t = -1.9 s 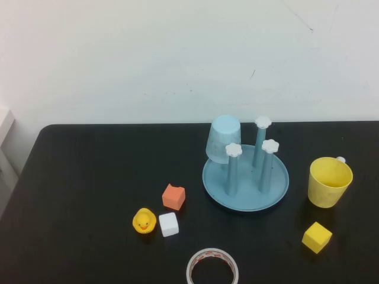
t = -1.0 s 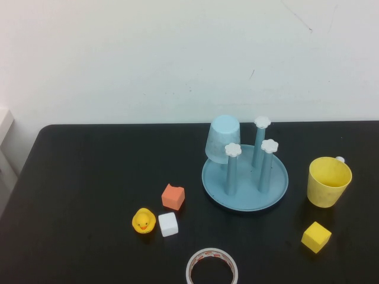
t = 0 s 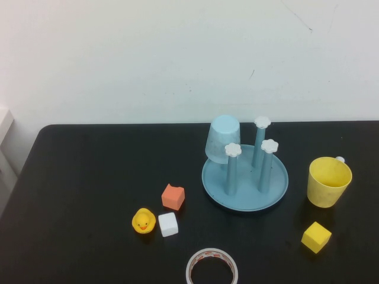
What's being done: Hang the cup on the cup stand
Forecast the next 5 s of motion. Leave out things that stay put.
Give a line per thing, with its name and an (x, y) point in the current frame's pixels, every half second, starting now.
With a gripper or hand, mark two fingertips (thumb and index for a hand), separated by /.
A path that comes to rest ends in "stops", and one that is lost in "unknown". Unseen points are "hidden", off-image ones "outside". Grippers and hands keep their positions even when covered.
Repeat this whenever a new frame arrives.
yellow plastic cup: (329, 182) (329, 182) (329, 182) (329, 182) (329, 182) (329, 182) (329, 182) (330, 180) (339, 117) hidden (101, 107)
robot's right gripper: outside outside outside outside outside outside (338, 156)/(359, 155) (336, 172)/(345, 170) (350, 107)/(352, 107) outside (136, 40)/(137, 38)

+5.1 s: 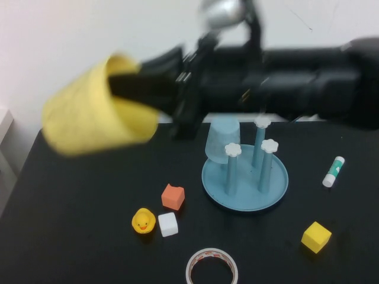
yellow plastic cup: (101, 107) (88, 121) (53, 144) (19, 167) (5, 181) hidden (28, 99) (113, 46) (220, 57) (253, 84) (259, 102)
robot's left gripper: outside outside outside outside outside outside outside outside/(136, 9) (229, 3)/(254, 24) (255, 39)/(277, 58) (257, 60)/(279, 71)
robot's right gripper: (111, 74)/(112, 72) (93, 77)/(94, 75) outside outside outside (30, 180)/(40, 133) outside/(213, 271) (375, 282)/(375, 281) outside outside outside

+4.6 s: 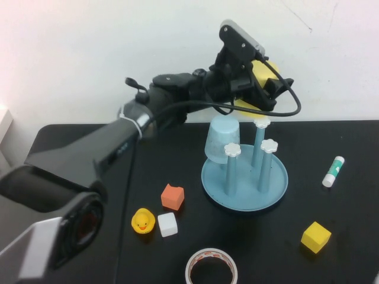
yellow plastic cup: (256, 89) (260, 105) (263, 121) (259, 133) stops
robot's left gripper: (256, 43)/(278, 60) (258, 61)/(280, 72) (253, 73)/(277, 82) (257, 36)/(276, 44) outside outside outside outside outside (8, 244)/(8, 244) outside
robot's right gripper: outside outside outside outside (376, 257)/(376, 257) outside outside outside outside stops

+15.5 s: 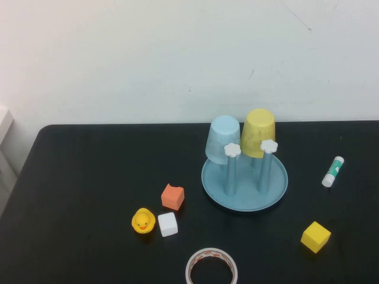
pink plastic cup: hidden hidden hidden hidden hidden (263, 236) (249, 237) stops
human hand: outside outside outside outside outside (304, 243)/(265, 209) (363, 230)/(326, 194) outside outside outside outside

